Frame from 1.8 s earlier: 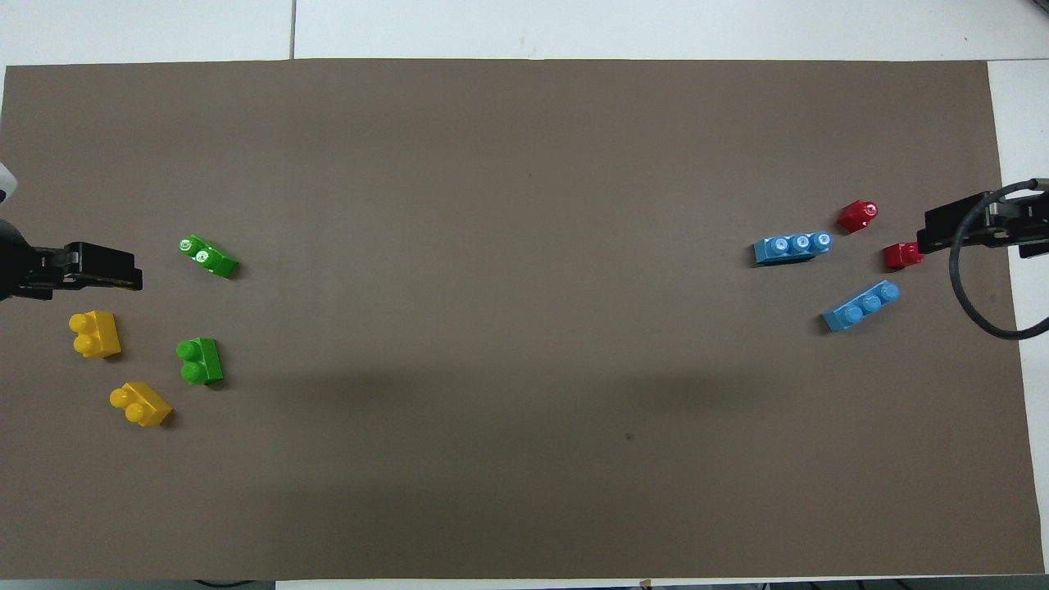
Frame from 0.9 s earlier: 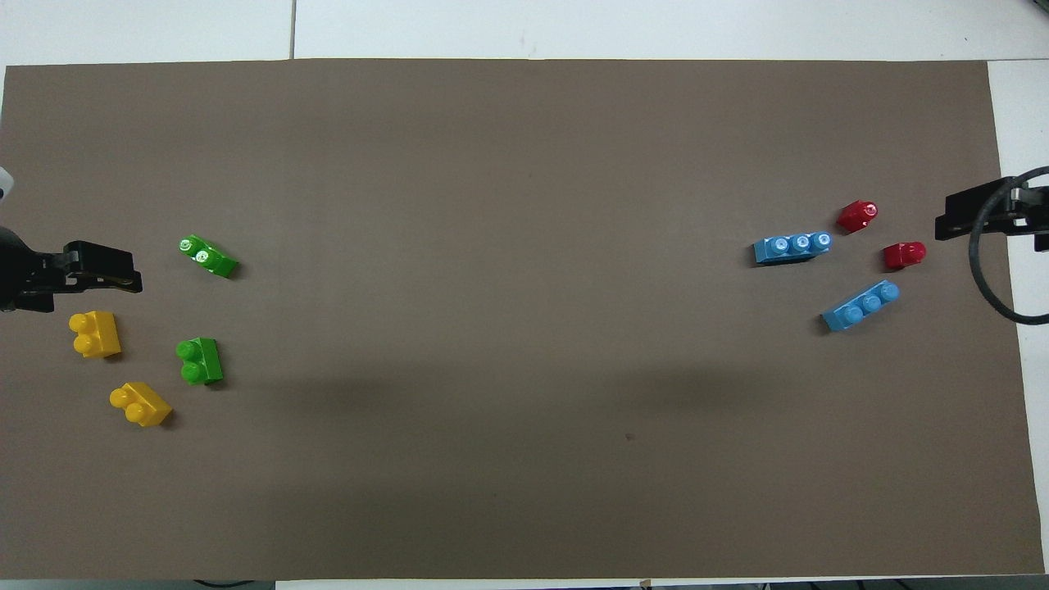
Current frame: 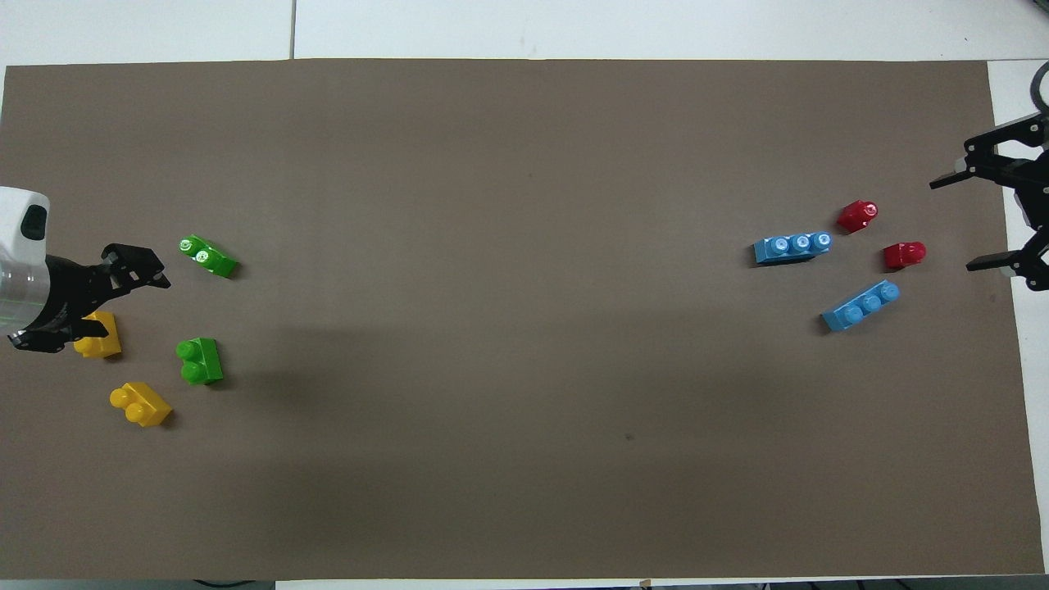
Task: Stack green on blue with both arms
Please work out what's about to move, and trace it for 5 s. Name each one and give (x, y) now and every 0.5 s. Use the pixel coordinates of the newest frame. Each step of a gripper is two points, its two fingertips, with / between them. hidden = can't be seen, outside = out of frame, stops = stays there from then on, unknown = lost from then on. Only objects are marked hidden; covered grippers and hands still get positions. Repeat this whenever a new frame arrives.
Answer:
green two-stud brick: (208, 256) (208, 256) (208, 256) (208, 256) (208, 256) (209, 256) (209, 255) (206, 252) (210, 249) (221, 246) (234, 246)
blue three-stud brick: (792, 247) (792, 247) (792, 247) (792, 247) (792, 247) (792, 247) (792, 247) (792, 247) (792, 245) (792, 239) (772, 223)
robot's left gripper: (173, 269)/(121, 316) (191, 255)/(152, 304) (194, 232)/(166, 284) (205, 223)/(178, 274) (208, 221)/(183, 272) (210, 225)/(187, 271) (208, 236)/(195, 262) (205, 238)/(196, 256) (202, 231)/(193, 250) (218, 230)/(213, 253) (238, 234)/(237, 258)
robot's right gripper: (947, 253)/(926, 176) (884, 237)/(870, 170) (856, 241)/(843, 181) (840, 237)/(827, 180) (830, 240)/(818, 187) (816, 260)/(803, 210) (822, 271)/(809, 221) (819, 271)/(809, 220) (810, 261)/(804, 218) (806, 247)/(803, 225) (794, 228)/(790, 208)

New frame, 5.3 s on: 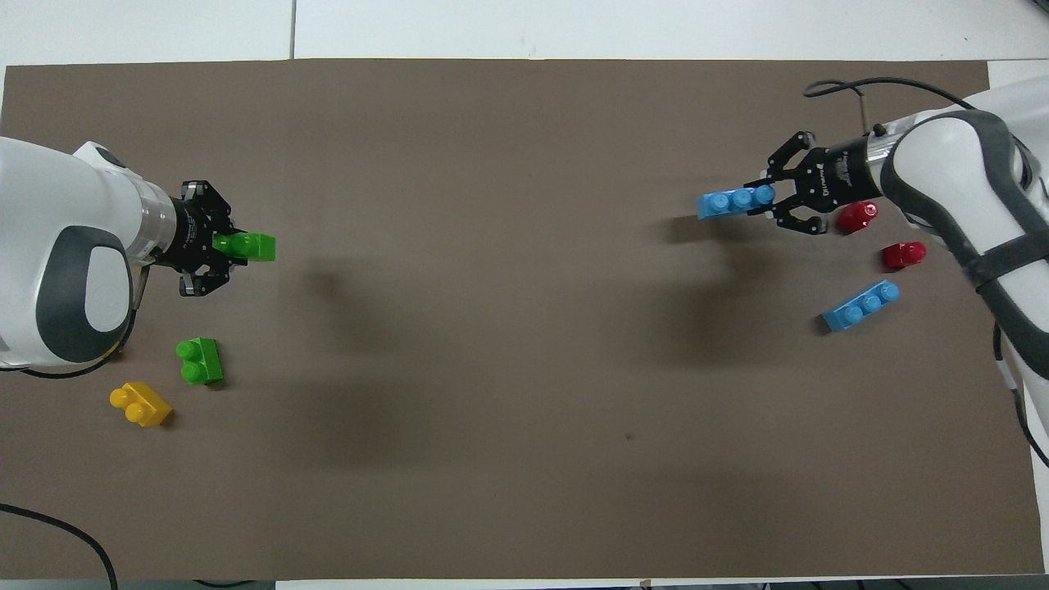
green two-stud brick: (244, 246) (258, 249) (330, 260) (386, 275) (423, 285) (453, 291) (472, 293) (481, 292) (481, 286) (476, 278) (474, 277)
blue three-stud brick: (734, 202) (589, 206) (509, 244) (490, 268) (491, 273) stops
robot's left gripper: (238, 235)/(238, 258) (250, 237)/(249, 261) (326, 248)/(327, 272) (372, 263)/(373, 287) (410, 277)/(412, 301) (450, 283)/(453, 306) (468, 286)/(471, 308) (473, 282)/(476, 304) (467, 270)/(471, 292) stops
robot's right gripper: (733, 208)/(729, 186) (604, 216)/(603, 193) (510, 255)/(511, 233) (504, 283)/(505, 262) stops

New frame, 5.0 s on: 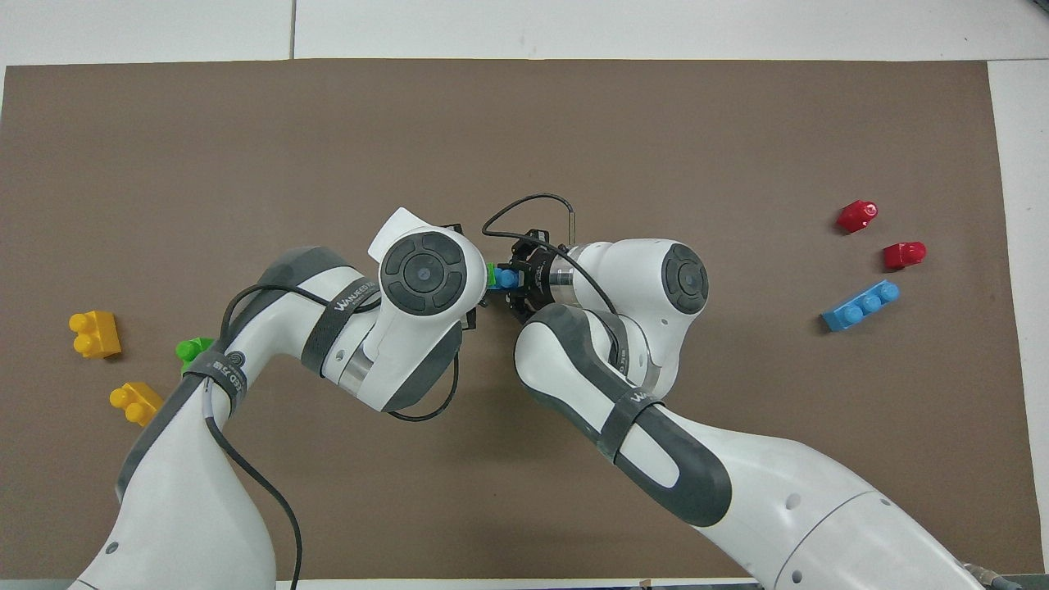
robot's left gripper: (461, 265)/(465, 287) (463, 265)/(465, 286) (464, 264)/(466, 288) (445, 241)/(451, 300) (413, 233)/(414, 294) (335, 213)/(325, 274) (291, 212)/(258, 263) (247, 225)/(194, 258) (214, 234)/(151, 249) (194, 233)/(123, 243) (175, 244)/(97, 250)
robot's right gripper: (502, 288)/(503, 267) (502, 288)/(503, 267) (502, 287)/(503, 267) (502, 289)/(503, 265) (512, 295)/(515, 237) (569, 257)/(571, 194) (712, 218)/(689, 150) (852, 204)/(795, 163) (954, 224)/(874, 202) (997, 247)/(907, 231) (1003, 248)/(911, 233)

